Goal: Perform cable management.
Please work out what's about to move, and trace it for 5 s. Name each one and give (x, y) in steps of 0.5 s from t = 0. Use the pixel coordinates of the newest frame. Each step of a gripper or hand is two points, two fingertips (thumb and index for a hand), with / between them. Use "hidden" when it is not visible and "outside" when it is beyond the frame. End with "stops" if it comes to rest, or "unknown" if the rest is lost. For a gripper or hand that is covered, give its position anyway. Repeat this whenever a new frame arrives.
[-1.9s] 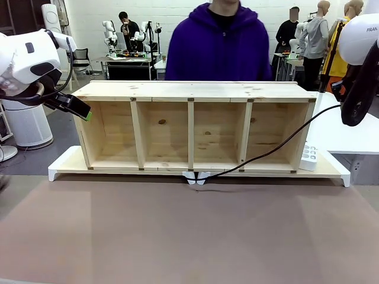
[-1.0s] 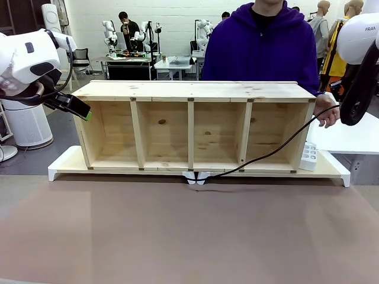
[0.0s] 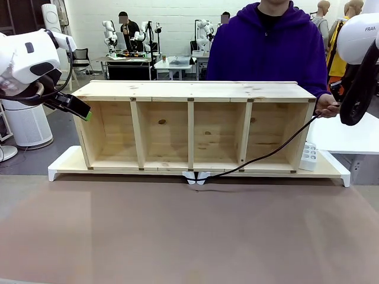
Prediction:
black power cable with plug: (273, 153) (274, 155) (275, 157) (276, 162) (277, 176) (277, 177) (277, 180) (277, 173) (283, 171) (296, 194) (306, 221)
right gripper: (342, 108)/(345, 109) (338, 111)/(349, 111) (333, 112)/(354, 113) stops
human hand: (338, 104)/(336, 112) (333, 105)/(332, 112) (330, 112)/(337, 118) (331, 116)/(339, 123) (334, 121)/(341, 131) (330, 115)/(329, 123) (327, 117)/(325, 121) (338, 120)/(334, 124) (359, 122)/(357, 130) (373, 123)/(374, 130) (367, 127)/(372, 127)

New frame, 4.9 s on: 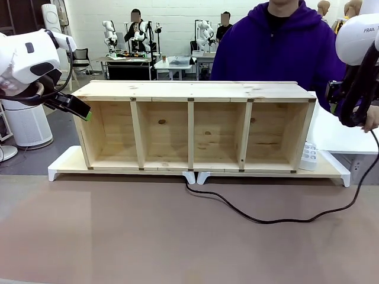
black power cable with plug: (306, 221) (309, 220) (309, 228) (304, 226) (304, 225) (304, 225) (303, 224) stops
human hand: (367, 128)/(373, 128) (364, 121)/(368, 125) (316, 131)/(323, 132) (307, 144)/(313, 141) (307, 145)/(314, 142) (306, 145)/(313, 142) (307, 146)/(315, 143) (307, 143)/(314, 146) (307, 142)/(312, 148) (309, 132)/(312, 135) outside

